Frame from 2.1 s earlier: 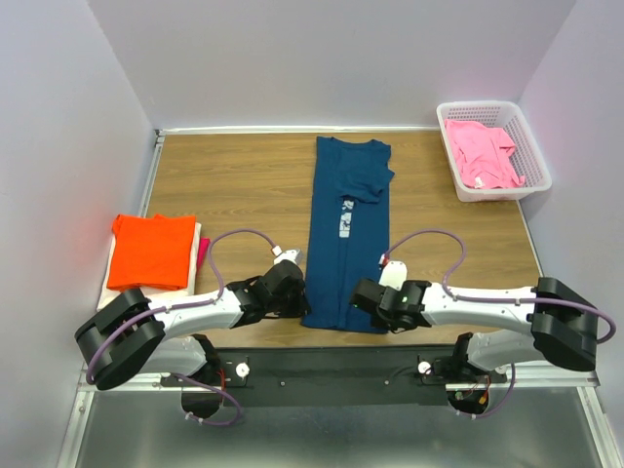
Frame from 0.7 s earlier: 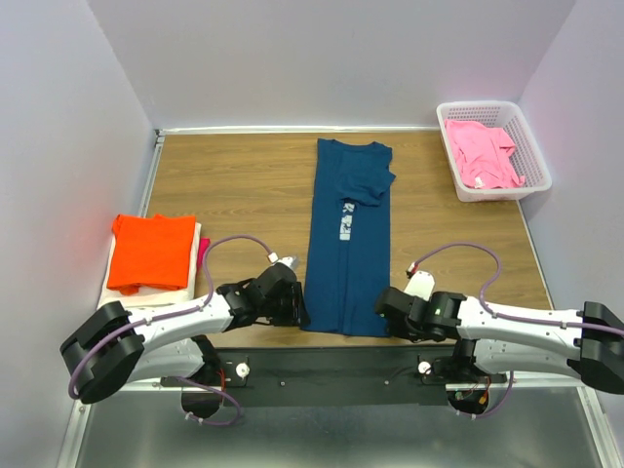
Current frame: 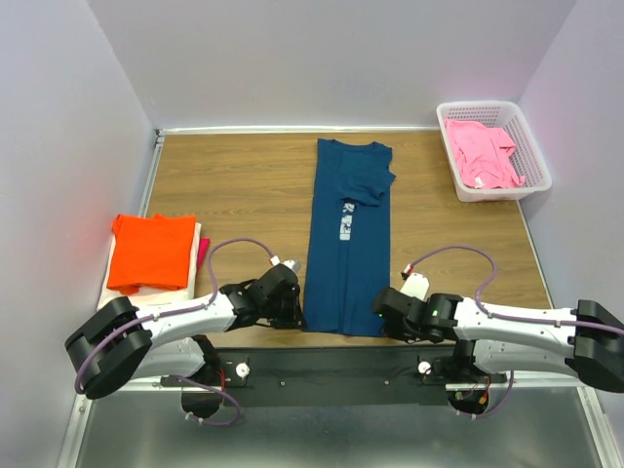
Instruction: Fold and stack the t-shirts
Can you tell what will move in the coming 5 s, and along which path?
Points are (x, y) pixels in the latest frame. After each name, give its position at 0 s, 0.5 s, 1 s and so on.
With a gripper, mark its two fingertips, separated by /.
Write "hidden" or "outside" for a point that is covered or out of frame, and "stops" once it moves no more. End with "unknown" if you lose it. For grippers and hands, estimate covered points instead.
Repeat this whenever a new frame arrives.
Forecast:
navy blue t-shirt: (349, 239) (350, 225) (351, 210) (352, 203) (352, 201) (352, 200) (352, 200) (353, 199) (356, 195) stops
robot's left gripper: (306, 326)/(306, 326) (321, 282)/(321, 282) (326, 240)/(326, 240) (322, 214)/(322, 214) (323, 203)/(323, 203) (306, 197)/(323, 191) (332, 204)/(332, 204) (331, 199)/(331, 199) (323, 195)/(323, 195) (323, 195)/(323, 195) (322, 190)/(322, 190)
robot's right gripper: (383, 329)/(384, 330) (372, 294)/(372, 294) (378, 237)/(378, 237) (385, 214)/(385, 214) (388, 209)/(388, 209) (378, 196)/(393, 200) (370, 201)/(377, 202) (363, 202)/(369, 203) (374, 197)/(380, 199) (386, 191)/(392, 194) (388, 190)/(394, 193)

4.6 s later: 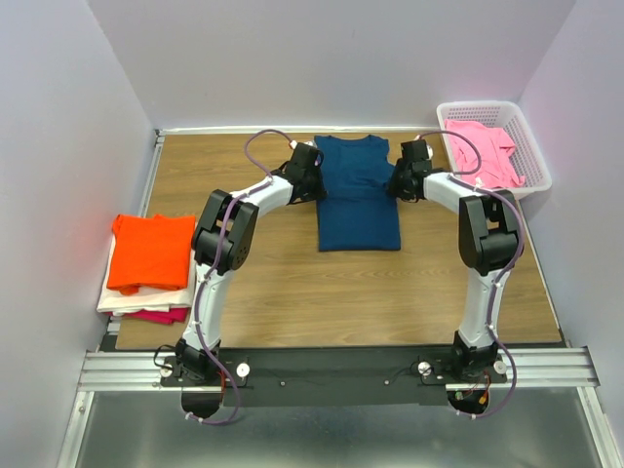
navy blue t-shirt: (357, 194) (357, 194) (357, 194) (357, 199) (359, 209) (360, 219) stops
robot's left gripper: (323, 195)/(323, 195) (322, 185)/(322, 185) (339, 206)/(339, 206) (341, 242)/(341, 242) (339, 251)/(339, 251) (325, 280)/(325, 280) (314, 248)/(322, 248) (308, 253)/(322, 253) (312, 270)/(323, 270) stops
robot's right gripper: (387, 191)/(393, 194) (388, 188)/(395, 190) (379, 213)/(387, 215) (375, 235)/(383, 237) (378, 246)/(386, 247) (378, 269)/(386, 271) (388, 267)/(399, 271) (388, 273)/(401, 279) (395, 277)/(409, 284) (393, 273)/(402, 279) (393, 277)/(402, 283)

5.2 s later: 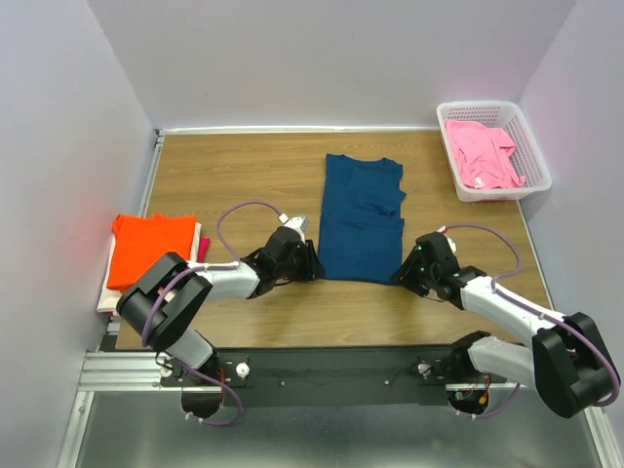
navy blue t-shirt: (361, 219) (362, 220) (355, 233) (347, 243) (343, 243) (339, 229) stops
robot's left gripper: (317, 270)/(325, 270) (324, 270)/(324, 270) (318, 269)/(318, 269) (307, 278)/(307, 278) (311, 265)/(311, 265) (299, 208)/(300, 208) (277, 179)/(298, 173) (289, 197)/(304, 191) (298, 190)/(303, 188) stops
robot's right gripper: (393, 277)/(401, 283) (397, 280)/(397, 280) (398, 279)/(398, 279) (403, 284)/(403, 284) (397, 257)/(397, 257) (380, 199)/(380, 199) (380, 174)/(394, 180) (374, 193)/(383, 196) (366, 194)/(374, 196) (371, 193)/(379, 196) (367, 189)/(375, 192)

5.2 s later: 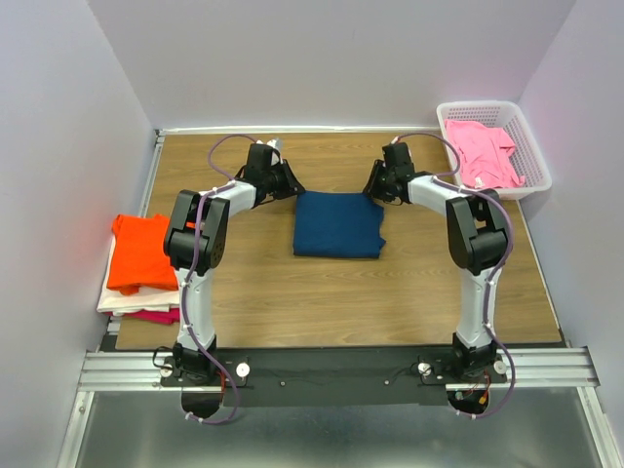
navy blue t-shirt: (337, 225) (337, 225) (342, 221) (348, 219) (352, 225) (354, 223) (354, 223) (352, 221) (347, 214) (337, 213) (294, 208)
robot's left gripper: (302, 190)/(304, 189) (303, 190)/(303, 190) (307, 186)/(307, 186) (326, 170)/(326, 170) (318, 184)/(333, 181) (300, 175)/(321, 171) (305, 202)/(326, 199) (313, 210)/(334, 209) (313, 211)/(331, 209) (316, 214)/(316, 214) (265, 211)/(265, 211)
robot's right gripper: (364, 192)/(372, 195) (366, 195)/(366, 195) (373, 180)/(373, 180) (387, 197)/(387, 197) (398, 205)/(398, 205) (403, 203)/(413, 208) (394, 222)/(405, 226) (397, 235)/(397, 235) (382, 209)/(382, 209) (372, 205)/(381, 207) (374, 198)/(389, 202)

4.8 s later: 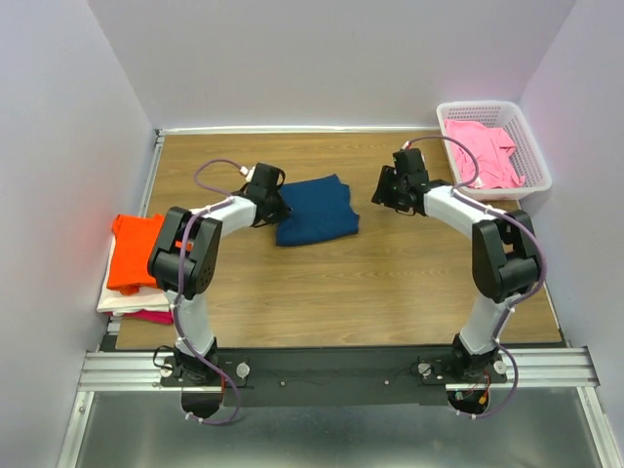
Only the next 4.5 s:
navy blue t-shirt: (315, 211) (262, 205) (207, 206) (176, 196) (149, 194) (143, 226) (146, 246) stops
robot's left gripper: (287, 215)/(287, 215) (231, 213)/(231, 213) (181, 198)/(181, 198) (153, 176)/(153, 176) (142, 176)/(142, 176) (133, 227)/(133, 227) (124, 255)/(144, 226) (139, 231)/(162, 204) (248, 203)/(277, 192) (292, 209)/(323, 206)
robot's right gripper: (373, 200)/(388, 204) (371, 206)/(386, 210) (369, 205)/(384, 209) (368, 208)/(383, 212) (367, 204)/(381, 207) (362, 208)/(377, 211) (358, 212)/(373, 214) (358, 213)/(374, 216) (372, 208)/(389, 211) (396, 212)/(412, 216)

